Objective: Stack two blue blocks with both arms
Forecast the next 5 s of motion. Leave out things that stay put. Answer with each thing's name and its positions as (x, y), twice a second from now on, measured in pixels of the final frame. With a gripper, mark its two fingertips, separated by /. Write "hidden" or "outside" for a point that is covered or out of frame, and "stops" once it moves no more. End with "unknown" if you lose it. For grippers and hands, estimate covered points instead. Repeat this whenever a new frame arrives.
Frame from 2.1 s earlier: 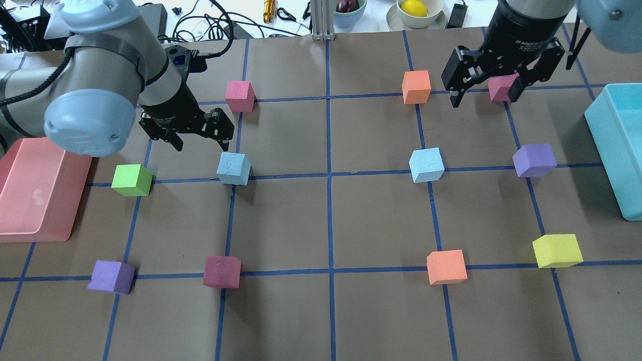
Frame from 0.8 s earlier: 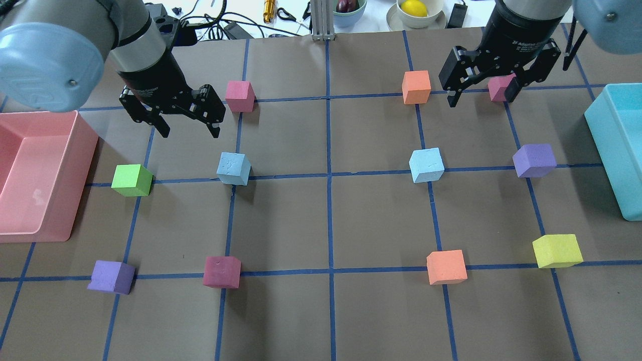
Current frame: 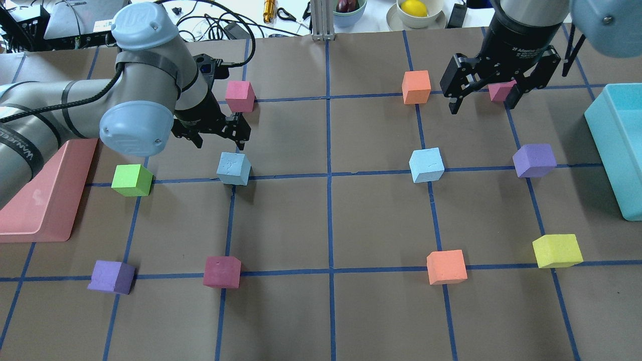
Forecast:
light blue block: (234, 168) (234, 168) (234, 169) (234, 169) (232, 163) (228, 146) (225, 133) (228, 132) stops
light blue block: (426, 164) (426, 164) (426, 164) (426, 164) (427, 165) (427, 166) (427, 166) (430, 166) (425, 165) (387, 173) (343, 194)
robot's left gripper: (203, 145)/(241, 147) (215, 156)/(250, 160) (212, 160)/(246, 167) (221, 163)/(253, 169) (220, 164)/(241, 168) (217, 142)/(238, 145) (216, 127)/(236, 130) (218, 127)/(237, 129) (222, 127)/(241, 129) stops
robot's right gripper: (454, 110)/(507, 105) (454, 114)/(505, 109) (444, 128)/(491, 124) (427, 122)/(467, 119) (419, 141)/(455, 138) (412, 159)/(446, 157) (408, 160)/(442, 159) (412, 164)/(445, 163) (418, 160)/(440, 159) (369, 168)/(392, 169) (327, 191)/(349, 191)

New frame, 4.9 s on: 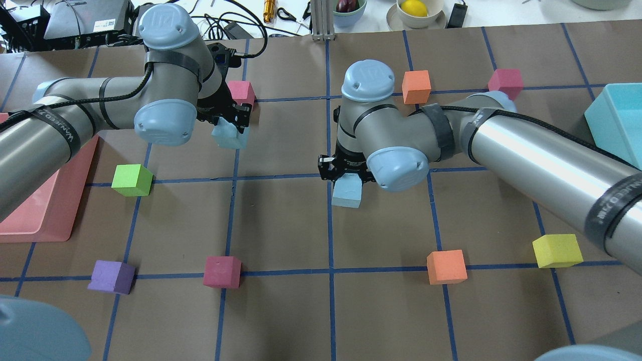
light blue block: (231, 133) (230, 136) (230, 136) (236, 138) (247, 143) (271, 160) (298, 180) (325, 200) (332, 208) stops
light blue block: (347, 191) (334, 201) (331, 208) stops
robot's left gripper: (222, 128)/(241, 131) (222, 132)/(241, 134) (222, 131)/(241, 133) (223, 130)/(242, 133) (233, 136)/(252, 139) (284, 157)/(304, 160) (316, 182)/(337, 185) (322, 194)/(343, 197) (316, 202)/(347, 207) (311, 191)/(350, 197) (277, 158)/(317, 166)
robot's right gripper: (336, 185)/(359, 186) (319, 198)/(341, 198) (323, 204)/(344, 204) (320, 203)/(350, 204) (330, 170)/(368, 172) (385, 119)/(428, 124) (441, 88)/(490, 94) (445, 82)/(498, 88) (443, 91)/(497, 96) (452, 106)/(507, 107) (451, 107)/(507, 108)

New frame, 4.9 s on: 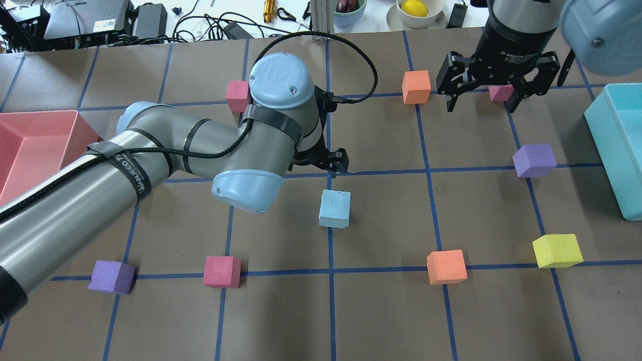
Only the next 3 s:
robot's left gripper: (292, 167)/(331, 174) (229, 139)/(270, 149) (156, 113)/(202, 120) (142, 111)/(191, 114) (136, 112)/(186, 114) stops

